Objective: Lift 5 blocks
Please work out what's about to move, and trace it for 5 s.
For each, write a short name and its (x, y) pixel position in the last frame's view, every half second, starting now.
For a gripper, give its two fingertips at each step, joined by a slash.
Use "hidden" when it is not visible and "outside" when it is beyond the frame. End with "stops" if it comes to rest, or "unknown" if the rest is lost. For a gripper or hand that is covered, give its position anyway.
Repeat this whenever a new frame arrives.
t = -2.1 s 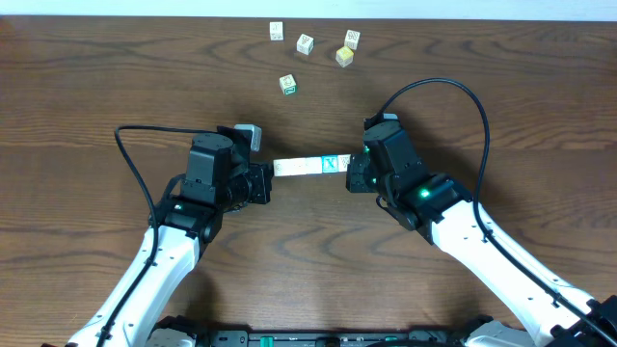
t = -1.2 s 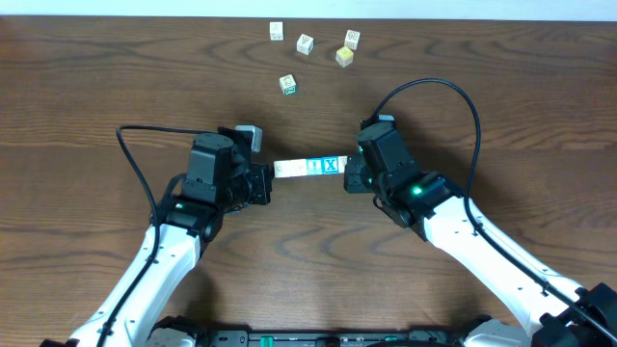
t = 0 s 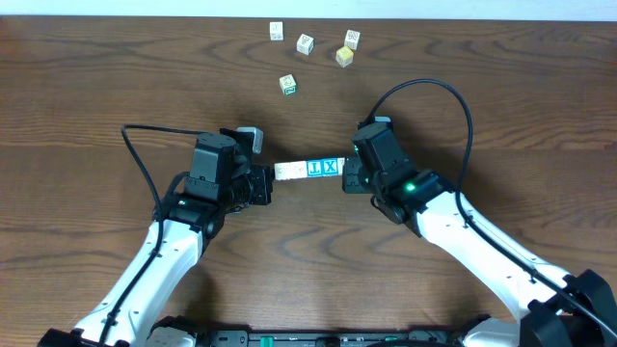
white block with red side: (282, 172) (283, 173) (285, 175) (285, 176) (285, 175) (286, 179) (286, 180) (286, 180) (286, 181) stops
white block with yellow side: (299, 170) (300, 171) (300, 172) (301, 173) (301, 173) (301, 177) (301, 178) (301, 178) (301, 179) stops
blue T block: (314, 169) (315, 169) (315, 170) (315, 171) (316, 172) (315, 175) (315, 176) (315, 176) stops
robot's left gripper: (273, 171)/(274, 171) (276, 175)/(277, 176) (277, 176)/(278, 176) (277, 176)/(278, 176) (276, 174)/(277, 174) (277, 180)/(278, 181) stops

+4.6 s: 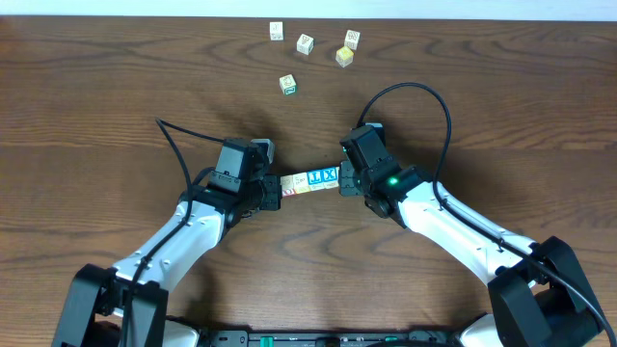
robot's right gripper: (351, 171)/(351, 171) (350, 171)/(350, 171) (350, 177)/(350, 177) (353, 177)/(353, 177) (353, 177)/(353, 177) (353, 182)/(353, 182) (353, 182)/(353, 182) (354, 184)/(354, 184) (354, 184)/(354, 184) (355, 188)/(355, 188) (358, 190)/(365, 190)

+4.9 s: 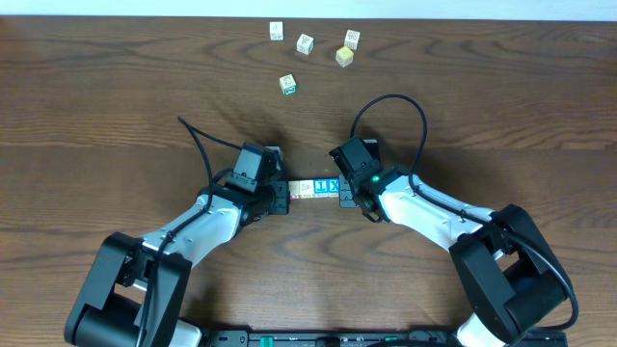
blue X block: (334, 187) (335, 188) (336, 189) (336, 189) (335, 186) (335, 174) stops
robot's left gripper: (279, 193)/(285, 194) (280, 195)/(286, 195) (279, 197)/(288, 199) (274, 196)/(283, 197) (274, 196)/(284, 197) (281, 199)/(290, 200) (277, 198)/(289, 200) (243, 189)/(261, 189) (155, 151)/(189, 145) (102, 201)/(152, 189) (102, 202)/(153, 190)
robot's right gripper: (357, 190)/(357, 190) (360, 190)/(368, 189) (365, 191)/(374, 191) (359, 190)/(370, 190) (360, 192)/(368, 192) (361, 184)/(371, 185) (370, 191)/(379, 191) (375, 190)/(388, 191) (420, 140)/(450, 151) (432, 117)/(474, 137) (432, 118)/(474, 138)

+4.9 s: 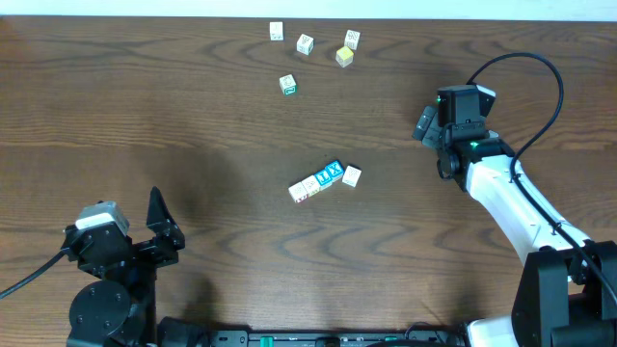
robot's left gripper: (102, 202)/(153, 190) (101, 202)/(153, 190) (105, 206)/(155, 194) (109, 167)/(157, 155) (124, 191)/(169, 182) (140, 202)/(182, 195) stops
robot's right gripper: (432, 118)/(474, 138) (432, 118)/(474, 138) (432, 118)/(474, 138) (432, 118)/(474, 138) (432, 118)/(475, 138) (432, 118)/(475, 138) (432, 118)/(475, 138) (432, 121)/(475, 140) (474, 105)/(524, 131) (490, 161)/(530, 176) (477, 183)/(519, 194)

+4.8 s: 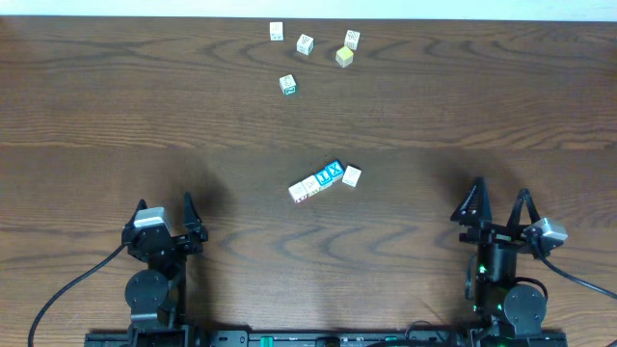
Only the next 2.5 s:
robot's right gripper: (480, 178)/(520, 189) (467, 190)/(510, 203) stops

